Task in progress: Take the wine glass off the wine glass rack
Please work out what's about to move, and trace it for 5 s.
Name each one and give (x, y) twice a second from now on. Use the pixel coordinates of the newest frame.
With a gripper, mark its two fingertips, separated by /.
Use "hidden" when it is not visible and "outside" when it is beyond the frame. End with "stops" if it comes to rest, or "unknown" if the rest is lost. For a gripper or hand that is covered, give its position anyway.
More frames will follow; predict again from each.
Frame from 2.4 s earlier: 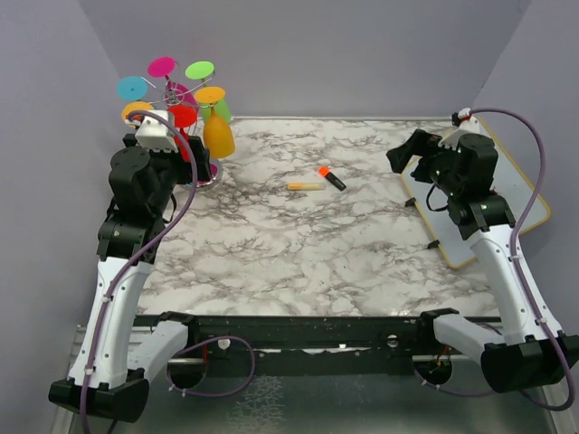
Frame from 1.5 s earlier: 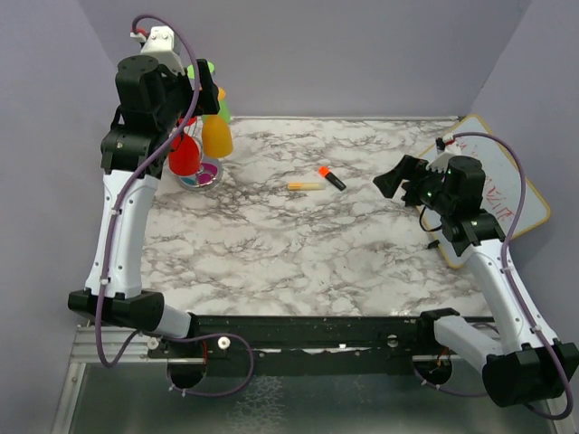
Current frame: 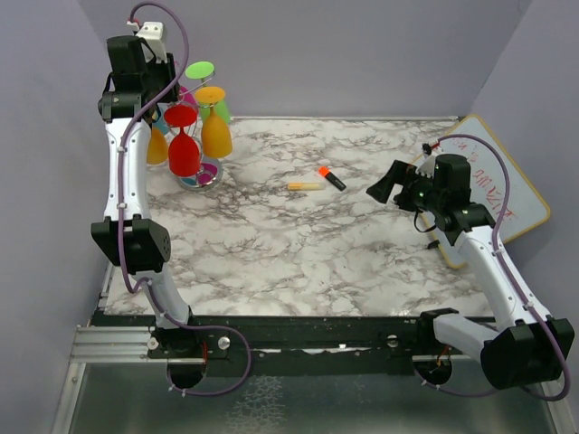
chrome wire glass rack: (186, 132) (188, 133) (189, 133) (192, 135) (194, 136) (206, 140) (220, 144) (232, 149) (242, 154) (252, 160) (254, 161)
red wine glass: (183, 142) (186, 143) (191, 144) (199, 146) (207, 149) (218, 151) (229, 153) (239, 158) (247, 167) (255, 176) (257, 177)
orange wine glass: (214, 125) (216, 124) (220, 123) (227, 124) (234, 125) (246, 128) (259, 131) (270, 137) (280, 148) (289, 158) (289, 160)
orange wine glass: (147, 134) (149, 135) (154, 137) (160, 140) (166, 142) (177, 145) (190, 147) (200, 151) (208, 158) (216, 166) (217, 167)
blue wine glass: (144, 106) (146, 107) (148, 108) (152, 111) (156, 113) (166, 116) (178, 119) (190, 123) (201, 128) (212, 133) (214, 134)
magenta wine glass: (175, 89) (173, 89) (174, 90) (176, 92) (178, 94) (189, 96) (203, 99) (217, 104) (230, 110) (243, 116) (246, 118)
green wine glass: (210, 97) (210, 96) (212, 96) (213, 96) (215, 97) (228, 100) (243, 104) (257, 109) (269, 117) (282, 125) (284, 127)
robot's left gripper: (164, 84)/(175, 85) (168, 83)/(168, 83) (179, 84)/(179, 84) (190, 87)/(191, 87) (190, 88)/(190, 88) (190, 87)/(190, 87) (207, 90)/(207, 90) (225, 93)/(225, 93) (248, 108)/(248, 108) (232, 91)/(247, 95) (194, 101)/(228, 105)
robot's right gripper: (370, 190)/(394, 196) (371, 190)/(395, 198) (372, 191)/(396, 201) (371, 191)/(395, 201) (371, 191)/(395, 201) (370, 193)/(394, 203) (369, 194)/(393, 205) (368, 194)/(392, 206) (367, 195)/(391, 207) (360, 192)/(381, 203) (354, 183)/(369, 192)

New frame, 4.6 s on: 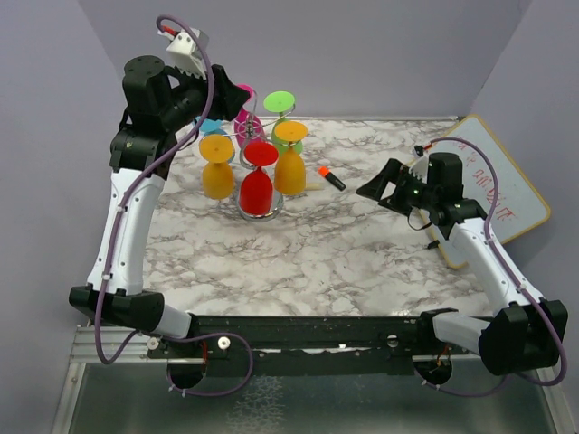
red wine glass: (257, 178) (257, 177) (257, 177) (257, 177) (257, 177) (257, 172) (258, 165) (259, 168) (261, 176) (257, 177) (256, 178)
robot's left gripper: (226, 86)/(246, 91) (186, 112)/(221, 114) (162, 162)/(199, 155) (163, 193)/(197, 180) (172, 219)/(203, 205) (176, 223)/(206, 209) (180, 224)/(210, 212) stops
robot's right gripper: (359, 190)/(379, 201) (353, 182)/(367, 190) (329, 182)/(340, 187) (290, 169)/(297, 171) (270, 164)/(276, 167) (270, 152)/(273, 155) (271, 153)/(271, 153) (274, 151)/(274, 151) (277, 153)/(277, 153) (268, 154)/(268, 154) (264, 155)/(264, 155)

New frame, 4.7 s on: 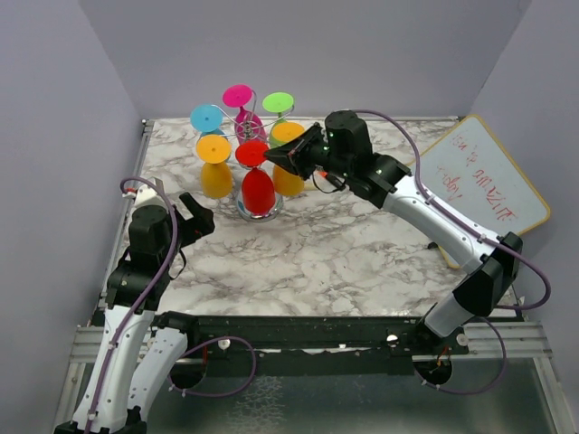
red wine glass: (256, 178) (255, 179) (254, 179) (251, 178) (248, 176) (254, 172) (265, 174) (271, 187) (292, 221) (293, 231) (288, 238)
robot's left gripper: (181, 223)/(210, 210) (181, 223)/(210, 210) (182, 222)/(210, 208) (182, 221)/(211, 208) (182, 221)/(211, 208) (182, 221)/(211, 208) (182, 221)/(211, 208) (181, 220)/(212, 209) (208, 223)/(235, 219) (249, 243)/(260, 246) (258, 239)/(262, 243)
robot's right gripper: (266, 155)/(266, 155) (268, 156)/(268, 156) (267, 159)/(267, 159) (262, 161)/(262, 161) (261, 155)/(261, 155) (264, 148)/(264, 148) (278, 152)/(278, 152) (287, 168)/(287, 168) (305, 206)/(305, 206) (308, 226)/(308, 226) (299, 243)/(299, 243)

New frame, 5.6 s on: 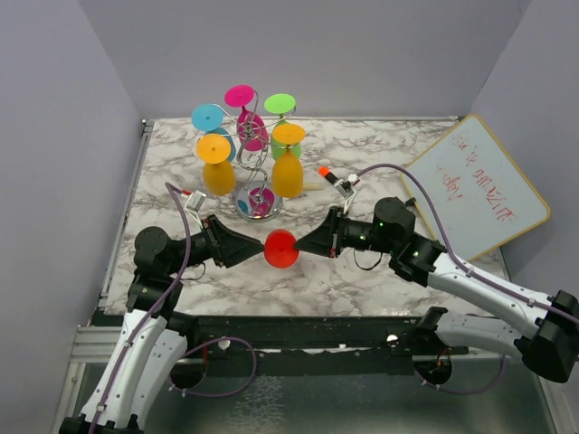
red wine glass: (281, 249) (280, 248) (281, 248) (284, 245) (289, 252) (301, 266) (310, 272) (319, 272) stops
robot's left gripper: (261, 240)/(264, 244) (270, 247)/(272, 248) (275, 252)/(275, 252) (278, 254)/(278, 254) (283, 261)/(283, 261) (299, 281)/(299, 281) (308, 293)/(308, 293) (304, 305)/(304, 305) (300, 310)/(300, 310) stops
robot's right gripper: (294, 244)/(294, 244) (292, 243)/(292, 243) (293, 243)/(293, 243) (296, 246)/(297, 245) (298, 244)/(303, 241) (333, 209)/(343, 209) (337, 218)/(349, 219) (335, 229)/(348, 224) (331, 239)/(336, 234) (335, 244)/(333, 241) (334, 243)/(332, 240)

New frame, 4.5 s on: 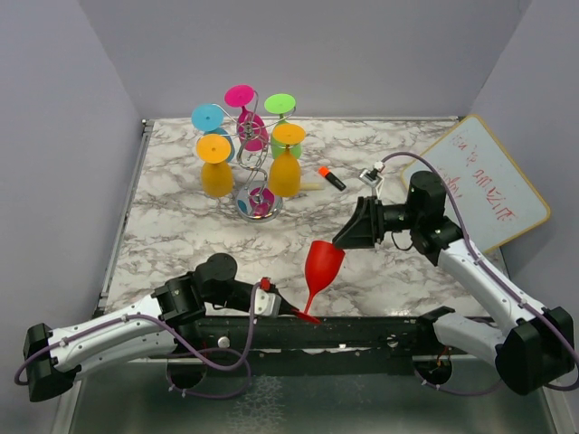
red wine glass: (322, 274) (323, 274) (323, 273) (325, 272) (327, 271) (328, 271) (325, 256) (352, 233) (372, 217) (366, 201) (361, 191)
robot's left gripper: (299, 313)/(299, 313) (299, 313)/(299, 313) (297, 313)/(297, 313) (301, 312)/(301, 312) (299, 311)/(299, 311) (300, 308)/(299, 311) (301, 291)/(296, 321) (284, 260)/(296, 296) (256, 241)/(282, 263) (234, 237)/(264, 254) (226, 235)/(258, 249)
robot's right gripper: (335, 244)/(333, 241) (334, 242)/(332, 240) (330, 234)/(330, 233) (327, 248)/(326, 247) (328, 252)/(327, 252) (330, 253)/(330, 253) (325, 244)/(325, 244) (340, 218)/(341, 218) (367, 198)/(368, 198) (355, 182)/(356, 182) (349, 177)/(350, 177)

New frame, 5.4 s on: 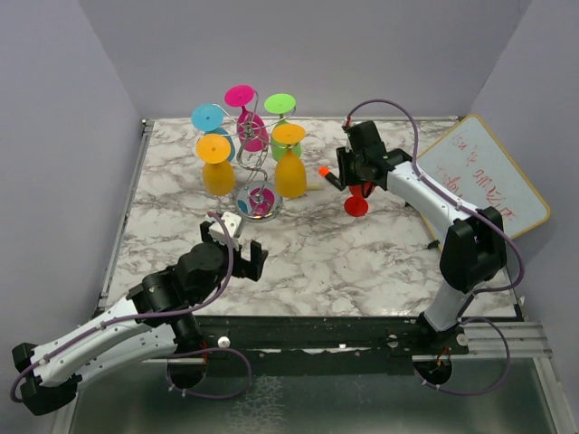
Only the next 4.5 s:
red wine glass: (360, 189) (357, 184) (353, 179) stops
robot's left gripper: (235, 238)/(266, 251) (232, 236)/(264, 248) (232, 236)/(264, 248) (231, 235)/(263, 247) (230, 234)/(262, 246) (226, 232)/(258, 242) (227, 233)/(260, 242) (229, 230)/(262, 241) stops
robot's right gripper: (341, 180)/(352, 178) (346, 177)/(350, 177) (343, 165)/(343, 165) (339, 166)/(344, 165) (336, 157)/(356, 153) (341, 142)/(367, 145) (311, 143)/(318, 147) (300, 132)/(303, 141) (298, 127)/(300, 134) (299, 131)/(299, 133)

